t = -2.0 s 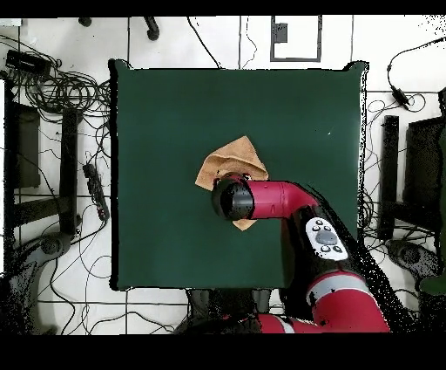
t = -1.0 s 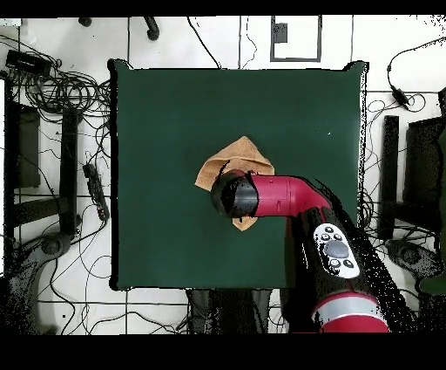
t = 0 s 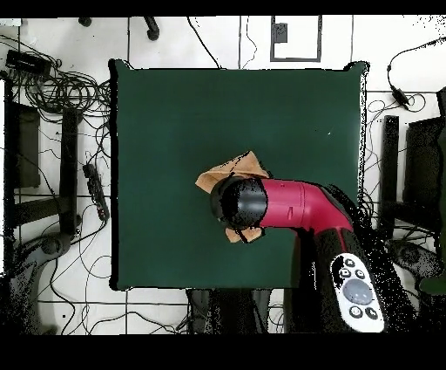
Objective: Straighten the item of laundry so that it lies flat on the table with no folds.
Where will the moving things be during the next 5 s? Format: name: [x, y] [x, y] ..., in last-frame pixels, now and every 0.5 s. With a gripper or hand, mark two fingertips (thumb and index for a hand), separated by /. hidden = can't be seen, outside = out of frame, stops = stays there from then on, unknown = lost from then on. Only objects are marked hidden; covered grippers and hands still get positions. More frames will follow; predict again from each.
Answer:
orange towel: [236, 191] [232, 186] [236, 188] [242, 188] [244, 188] [246, 187] [250, 185] [254, 184] stops
gripper: [243, 195]/[243, 195] [242, 198]/[242, 198] [250, 197]/[250, 197] [264, 188]/[264, 188] [269, 182]/[269, 182] [275, 178]/[275, 178] [281, 174]/[281, 174] [283, 168]/[284, 168] [280, 167]/[294, 164] [284, 164]/[297, 161] [272, 166]/[286, 162]

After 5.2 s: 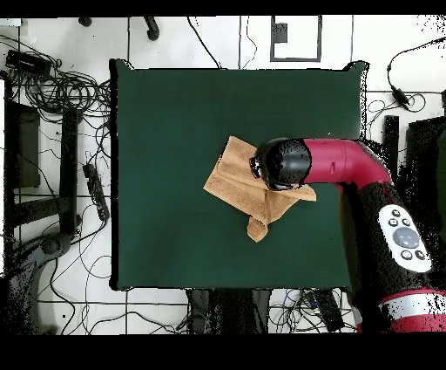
gripper: [259, 165]/[273, 160] [237, 162]/[250, 157] [223, 162]/[236, 157] [225, 166]/[237, 161] [228, 169]/[240, 165] [231, 166]/[237, 164] [234, 164]/[234, 164] [235, 164]/[235, 164] [245, 163]/[245, 163] [252, 167]/[252, 167] [254, 174]/[254, 174]

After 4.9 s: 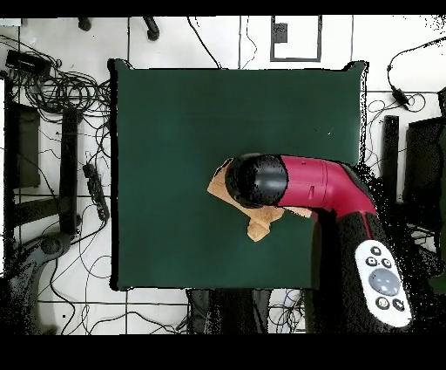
orange towel: [257, 193] [257, 190] [257, 187] [258, 183] [259, 179] [260, 171] [262, 160] [266, 159] stops
human hand: outside outside [54, 72]/[46, 75] [43, 73]/[35, 75] [38, 73]/[32, 75] outside outside outside outside outside outside
gripper: [254, 174]/[254, 174] [253, 170]/[253, 170] [246, 163]/[246, 163] [246, 152]/[246, 152] [255, 139]/[255, 139] [266, 124]/[266, 124] [267, 111]/[268, 111] [262, 110]/[275, 106] [261, 110]/[275, 106] [249, 117]/[263, 111] [242, 121]/[256, 115]

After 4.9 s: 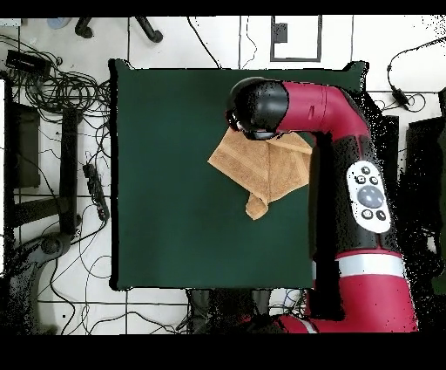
orange towel: [266, 159] [266, 159] [266, 159] [266, 159] [266, 159] [266, 159] [266, 159] [266, 159] [266, 159] [263, 160] [245, 165]
gripper: [243, 120]/[258, 114] [240, 126]/[254, 120] [237, 130]/[251, 125] [232, 131]/[246, 126] [222, 138]/[235, 133] [218, 147]/[230, 143] [218, 156]/[230, 152] [224, 153]/[227, 152] [226, 152]/[226, 152] [226, 155]/[226, 155] [205, 159]/[205, 159]

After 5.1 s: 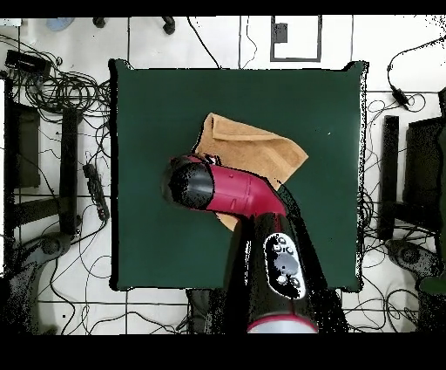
orange towel: [239, 166] [223, 170] [221, 171] stops
gripper: [195, 163]/[195, 163] [187, 167]/[187, 167] [179, 172]/[194, 174] [181, 175]/[196, 177] [183, 173]/[197, 175] [187, 159]/[202, 160] [190, 125]/[207, 125] [206, 80]/[223, 80] [221, 53]/[238, 53] [219, 49]/[235, 48] [217, 52]/[233, 51]

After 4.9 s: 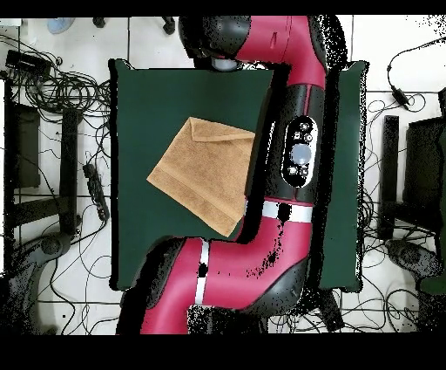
gripper: [217, 50]/[233, 49] [217, 53]/[233, 52] [219, 52]/[235, 52] [222, 60]/[238, 59] [224, 71]/[240, 71] [226, 71]/[243, 71] [227, 72]/[244, 71] [229, 68]/[245, 69] [237, 70]/[253, 71] [236, 81]/[252, 81] [233, 89]/[248, 90]

